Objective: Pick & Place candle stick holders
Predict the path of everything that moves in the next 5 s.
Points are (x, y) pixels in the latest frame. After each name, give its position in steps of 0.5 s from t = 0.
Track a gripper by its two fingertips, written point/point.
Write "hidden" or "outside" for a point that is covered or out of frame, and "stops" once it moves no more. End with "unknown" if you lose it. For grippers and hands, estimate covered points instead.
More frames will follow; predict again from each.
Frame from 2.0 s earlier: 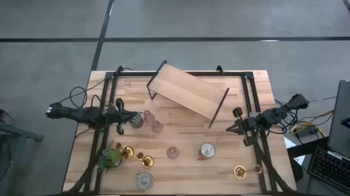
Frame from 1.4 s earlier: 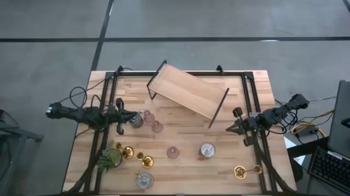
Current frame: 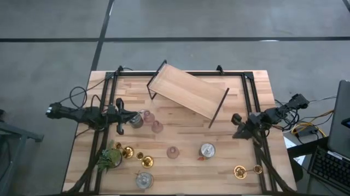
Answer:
tall gold candlestick holder: (247, 171) (247, 171) (247, 171) (247, 171) (247, 171) (247, 171) (247, 171) (246, 172) (243, 170) (235, 157) (227, 136)
robot's right gripper: (233, 138)/(233, 138) (254, 156)/(254, 156) (256, 165)/(256, 165) (256, 170)/(256, 170) (252, 171)/(252, 171) (255, 172)/(250, 170) (251, 173)/(247, 171) (249, 173)/(248, 173) (245, 170)/(244, 170) (236, 159)/(236, 159) (230, 135)/(230, 134)

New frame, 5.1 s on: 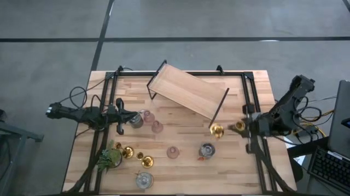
tall gold candlestick holder: (226, 130) (224, 95) (218, 79) (216, 73) (213, 75) stops
robot's right gripper: (228, 127)/(228, 127) (227, 89)/(227, 89) (218, 73)/(218, 73) (214, 68)/(214, 67) (212, 69)/(212, 69) (211, 72)/(212, 71) (211, 75)/(213, 73) (214, 79)/(218, 73) (215, 96)/(216, 87) (223, 138)/(216, 129) (224, 154)/(219, 145)

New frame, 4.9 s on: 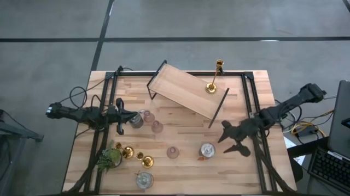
jar candle with silver lid: (207, 151) (207, 151) (207, 151) (206, 152) (204, 153) (200, 152) (193, 153) (181, 154) (178, 155) (175, 156) (173, 158)
pink glass candle holder: (173, 152) (173, 152) (173, 152) (173, 152) (173, 152) (173, 152) (171, 152) (165, 150) (160, 149) stops
robot's right gripper: (223, 153)/(218, 143) (219, 158)/(216, 146) (215, 161)/(212, 148) (210, 161)/(209, 147) (204, 162)/(204, 148) (199, 160)/(199, 146) (196, 161)/(196, 147) (195, 161)/(195, 149) (192, 157)/(193, 146) (184, 167)/(184, 152) (179, 167)/(178, 152)

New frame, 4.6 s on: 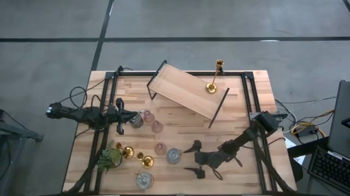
jar candle with silver lid: (174, 156) (172, 158) (171, 160) (170, 162) (169, 162) (169, 162) (171, 162) (174, 161) (183, 147) (197, 121) (202, 104)
robot's right gripper: (183, 167)/(183, 152) (179, 168)/(178, 153) (175, 169)/(174, 154) (171, 169)/(170, 154) (166, 171)/(165, 155) (166, 171)/(164, 156) (166, 170)/(164, 157) (170, 169)/(168, 156) (179, 157)/(177, 143) (191, 127)/(194, 114) (195, 110)/(201, 98)

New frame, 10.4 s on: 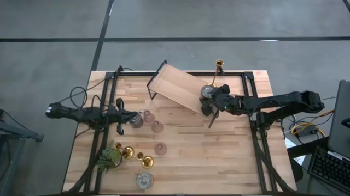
jar candle with silver lid: (208, 93) (208, 93) (209, 92) (209, 93) (209, 93) (208, 94) (201, 99) (197, 100) stops
robot's right gripper: (199, 98)/(208, 90) (199, 97)/(209, 88) (200, 93)/(211, 85) (201, 89)/(212, 81) (198, 92)/(208, 82) (190, 107)/(197, 94) (182, 122)/(186, 107) (183, 133)/(185, 117) (185, 134)/(187, 117) (195, 132)/(196, 115) (195, 126)/(198, 109)

